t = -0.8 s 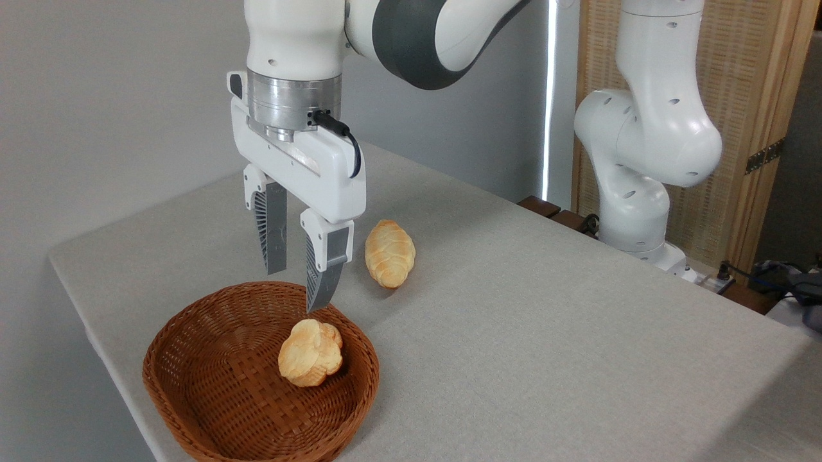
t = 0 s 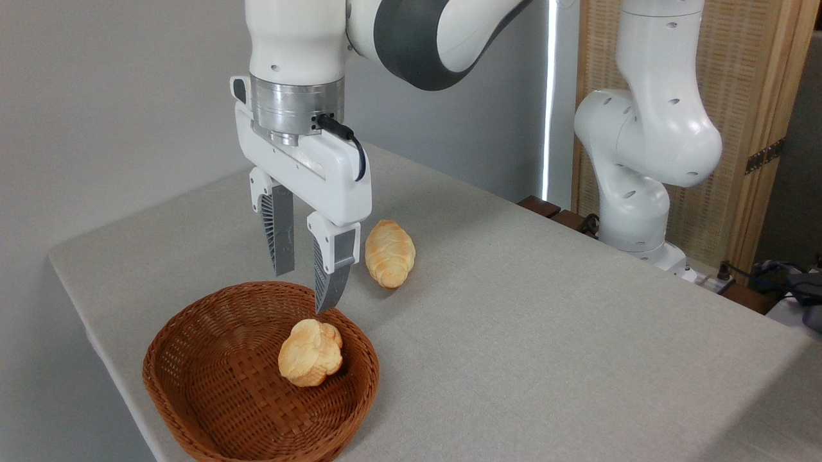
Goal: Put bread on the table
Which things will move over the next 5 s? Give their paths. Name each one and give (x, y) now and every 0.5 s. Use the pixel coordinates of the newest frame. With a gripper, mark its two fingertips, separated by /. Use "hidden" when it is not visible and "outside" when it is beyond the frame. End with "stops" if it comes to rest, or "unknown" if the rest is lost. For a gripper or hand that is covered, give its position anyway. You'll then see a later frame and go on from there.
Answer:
round golden bread roll: (311, 353) (311, 353) (311, 353) (310, 354) (312, 357) (309, 356) (304, 345) (354, 290) (409, 284) (434, 290) (453, 284)
robot gripper: (284, 273)/(322, 312) (287, 289)/(324, 327) (284, 321)/(320, 359) (292, 340)/(324, 373) (294, 344)/(325, 377) (295, 345)/(318, 371) (292, 335)/(310, 354) (341, 282)/(361, 297) (379, 260)/(410, 281) (350, 261)/(387, 290) (311, 264)/(345, 298)

